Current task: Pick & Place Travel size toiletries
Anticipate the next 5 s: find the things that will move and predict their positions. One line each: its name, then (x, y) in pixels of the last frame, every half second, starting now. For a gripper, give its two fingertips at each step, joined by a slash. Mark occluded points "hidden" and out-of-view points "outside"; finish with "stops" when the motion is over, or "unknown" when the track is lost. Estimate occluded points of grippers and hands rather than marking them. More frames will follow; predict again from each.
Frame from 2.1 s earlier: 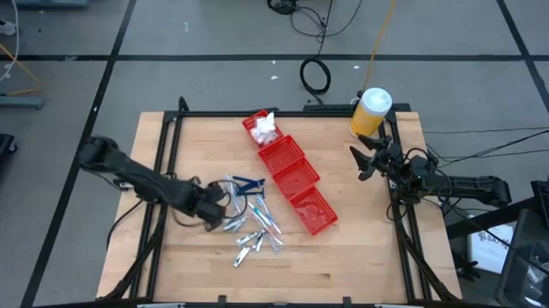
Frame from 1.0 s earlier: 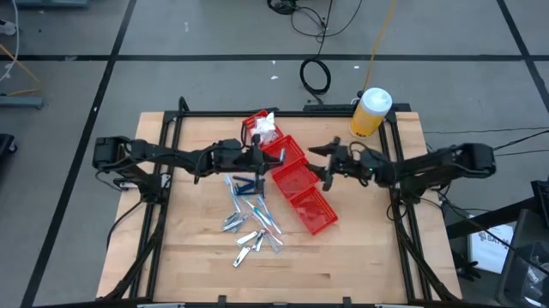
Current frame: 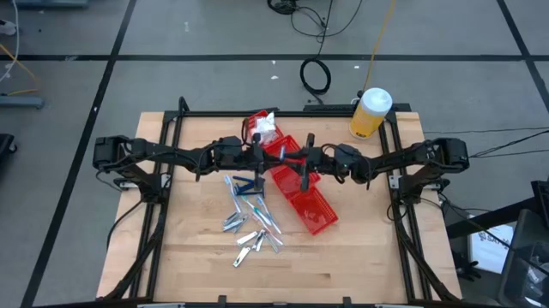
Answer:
dark blue razor: (284, 157) (293, 144) (288, 150) (283, 156) stops
dark blue razor: (245, 180) (245, 180) (245, 180) (245, 180) (245, 180) (245, 180) (245, 180) (246, 178) (248, 177) (247, 175) (255, 166)
robot's left gripper: (283, 162)/(283, 162) (267, 149)/(268, 154) (261, 150)/(263, 155) (260, 152)/(262, 156) (255, 163)/(256, 168) (248, 176)/(248, 181) (246, 175)/(247, 179) (246, 178)/(247, 182) (241, 179)/(243, 182) (241, 180)/(241, 181) (252, 169)/(252, 169)
robot's right gripper: (280, 158)/(280, 155) (287, 138)/(288, 138) (287, 147)/(288, 146) (284, 148)/(286, 142) (283, 152)/(285, 142) (284, 164)/(285, 153) stops

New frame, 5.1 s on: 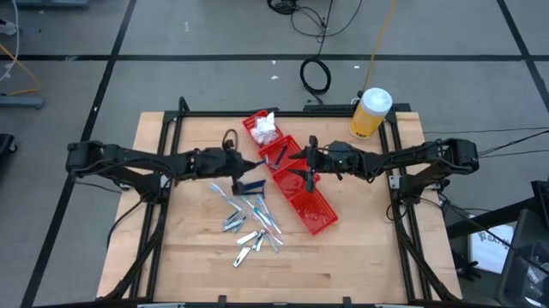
dark blue razor: (257, 163) (272, 148) (277, 151) stops
dark blue razor: (252, 184) (252, 184) (252, 184) (252, 184) (252, 184) (255, 180) (255, 181) (255, 182) (254, 180) (249, 174) (265, 169)
robot's left gripper: (256, 165)/(256, 166) (272, 150)/(273, 150) (279, 146)/(282, 151) (271, 150)/(277, 165) (251, 173)/(255, 188) (247, 171)/(251, 183) (246, 173)/(248, 184) (248, 180)/(249, 185) (244, 185)/(244, 185) (245, 175)/(245, 176) (262, 171)/(262, 171)

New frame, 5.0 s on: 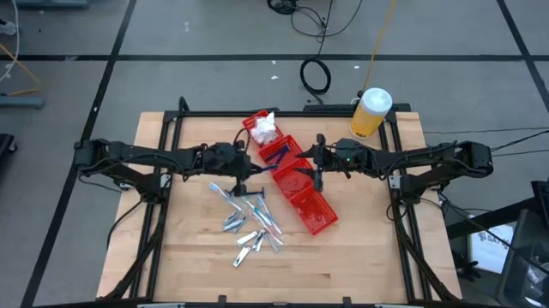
dark blue razor: (265, 169) (276, 152) (278, 154) stops
robot's left gripper: (262, 171)/(262, 171) (274, 154)/(274, 154) (283, 153)/(283, 154) (280, 152)/(281, 155) (275, 152)/(277, 156) (241, 166)/(244, 169) (237, 185)/(240, 188) (238, 183)/(241, 186) (242, 187)/(244, 190) (241, 184)/(244, 187) (242, 174)/(245, 177)

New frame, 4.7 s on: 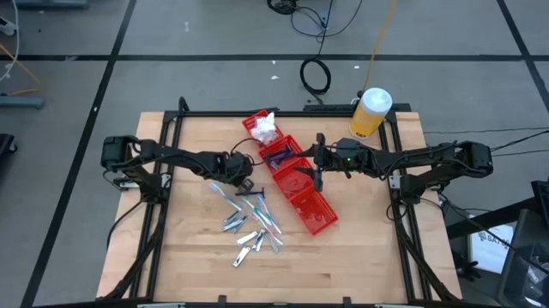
robot's left gripper: (240, 175)/(243, 178) (249, 172)/(252, 175) (251, 167)/(254, 169) (244, 172)/(247, 175) (240, 168)/(244, 170) (241, 169)/(245, 171) (234, 168)/(247, 175) (232, 170)/(245, 180) (232, 174)/(245, 185) (232, 174)/(240, 180) (236, 177)/(237, 177)

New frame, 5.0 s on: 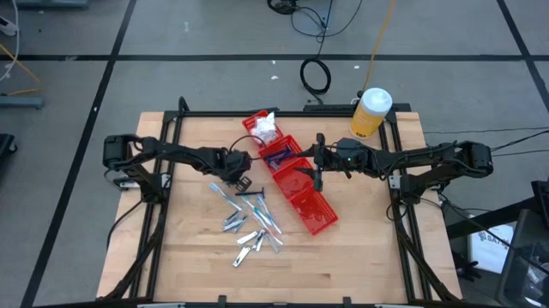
dark blue razor: hidden (250, 161) (259, 159) (268, 157) (277, 156) stops
dark blue razor: (250, 193) (250, 193) (250, 193) (250, 193) (250, 193) (250, 193) (250, 193) hidden hidden (255, 169) (277, 151)
robot's left gripper: (236, 177)/(237, 177) (259, 159)/(260, 160) (278, 152)/(278, 153) (282, 152)/(285, 156) (276, 147)/(283, 161) (249, 176)/(253, 190) (249, 185)/(251, 199) (249, 192)/(249, 199) (241, 187)/(241, 188) (257, 166)/(257, 167) (277, 152)/(277, 153)

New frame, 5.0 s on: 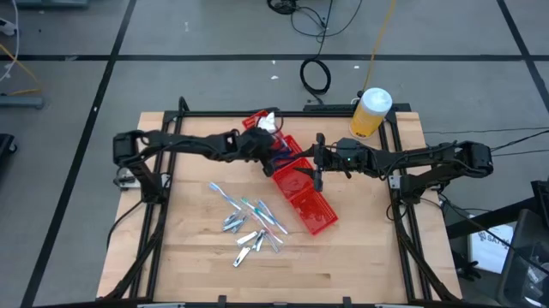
wrapped light blue toothbrush: (226, 197) (226, 197) (226, 197) (226, 197) (226, 197) (226, 197) (231, 195) (239, 191) (248, 188) (260, 182) (275, 174)
robot's left gripper: (277, 152)/(277, 153) (276, 145)/(282, 154) (258, 140)/(263, 150) (230, 167)/(231, 170) (219, 197)/(220, 198) (227, 188)/(226, 198) (226, 196)/(223, 205) (225, 203)/(225, 204) (241, 192)/(241, 193) (265, 177)/(265, 178) (280, 172)/(280, 172)

